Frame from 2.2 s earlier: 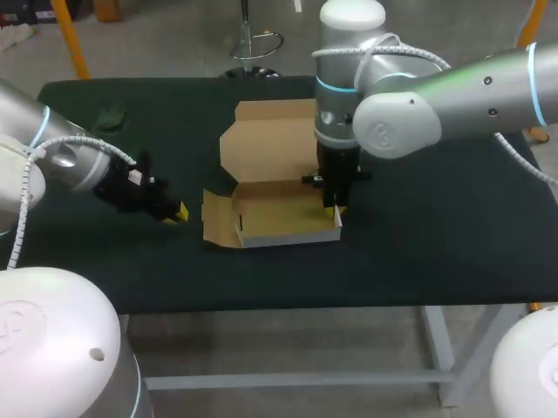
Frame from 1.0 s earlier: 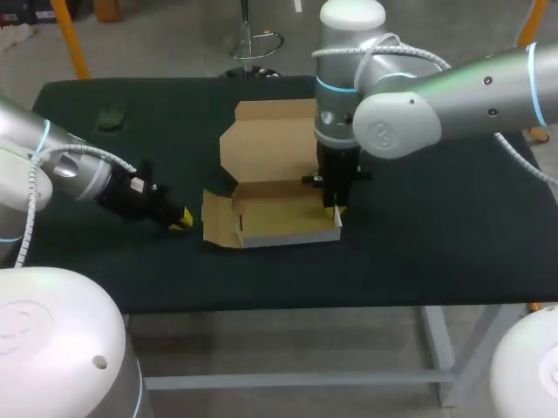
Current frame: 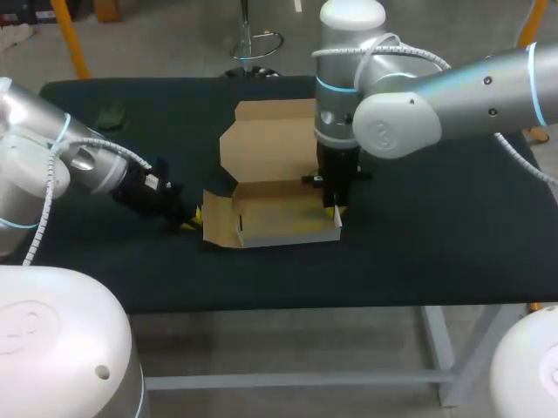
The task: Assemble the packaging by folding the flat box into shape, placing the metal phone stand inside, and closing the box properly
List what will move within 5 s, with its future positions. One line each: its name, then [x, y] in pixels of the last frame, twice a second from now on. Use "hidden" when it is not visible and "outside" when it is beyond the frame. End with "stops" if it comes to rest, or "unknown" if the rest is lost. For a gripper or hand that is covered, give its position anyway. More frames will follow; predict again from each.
robot's left gripper: [194, 221] [196, 221] [206, 220] [211, 216] [216, 215] [218, 211] [228, 210] [236, 207] [240, 210] [242, 212] [242, 214]

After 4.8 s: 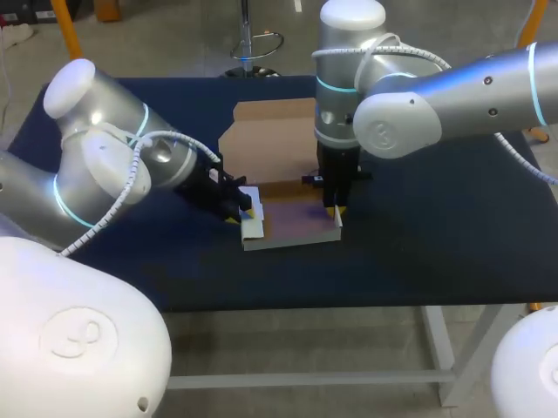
robot's right gripper: [338, 211] [338, 211] [338, 211] [339, 211] [336, 208] [336, 207] [346, 201] [362, 201] [377, 207] [401, 217] [406, 224]

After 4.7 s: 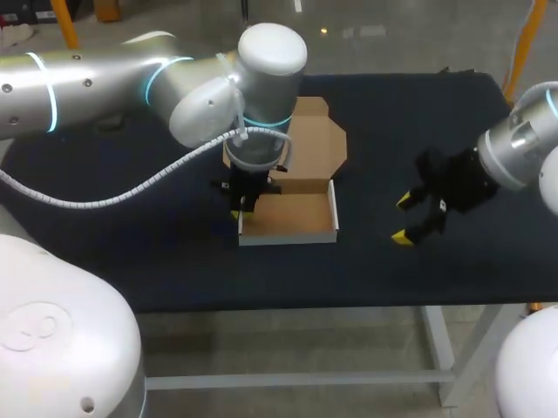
robot's left gripper: [239, 211] [237, 210] [240, 210] [241, 208] [242, 204] [230, 212] [209, 212] [193, 213] [175, 207] [160, 202] [154, 204]
robot's right gripper: [403, 219] [407, 225] [406, 224] [404, 223] [402, 220] [402, 218] [407, 218] [418, 220] [441, 212] [459, 201] [475, 195]

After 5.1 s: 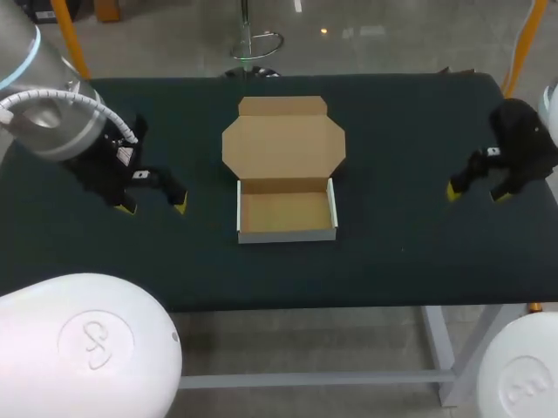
robot's left gripper: [154, 203] [150, 206] [145, 206] [144, 211] [144, 211] [140, 210] [132, 210] [120, 213] [118, 211] [123, 201] [126, 197]

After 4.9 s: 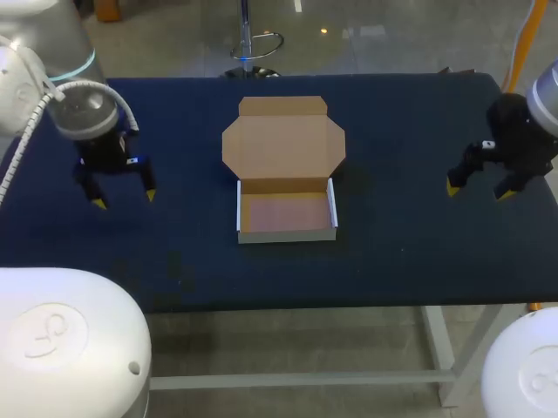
robot's left gripper: [125, 197] [124, 195] [111, 192] [107, 186] [103, 176] [102, 164] [99, 158] [101, 153] [102, 147] [102, 141] [102, 137]

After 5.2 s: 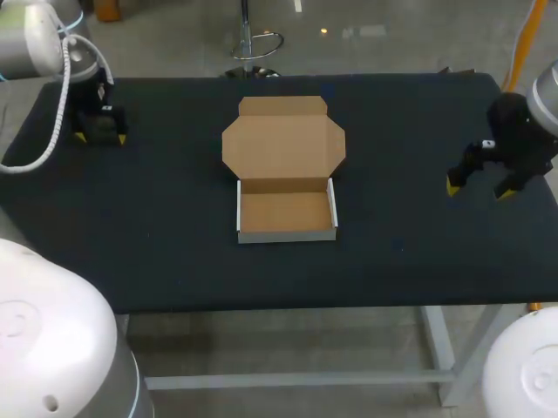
dark metal phone stand: [110, 119] [110, 119] [110, 119] [110, 119] [110, 119] [110, 119] [110, 119] [113, 120] [118, 119] [121, 123] [121, 135]
robot's left gripper: [103, 135] [105, 130] [107, 127] [109, 124] [110, 121] [110, 118] [110, 117] [109, 113] [118, 112] [121, 118] [123, 136]
robot's right gripper: [479, 190] [479, 190] [479, 190] [479, 190] [479, 190] [479, 190] [479, 190] [479, 190] [467, 194] [469, 211] [471, 214]

